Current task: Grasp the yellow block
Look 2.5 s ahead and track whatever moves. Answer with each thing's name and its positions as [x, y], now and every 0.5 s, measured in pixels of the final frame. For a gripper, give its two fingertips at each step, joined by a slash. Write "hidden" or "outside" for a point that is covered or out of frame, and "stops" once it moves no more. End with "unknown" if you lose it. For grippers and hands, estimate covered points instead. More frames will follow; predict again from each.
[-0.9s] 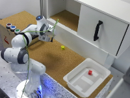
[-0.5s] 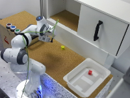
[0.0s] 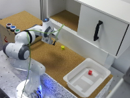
gripper: [57, 40]/[51, 37] [60, 43]/[54, 41] [63, 47]/[58, 44] [64, 47]/[60, 43] [65, 46]/[62, 42] [65, 47]/[62, 43]

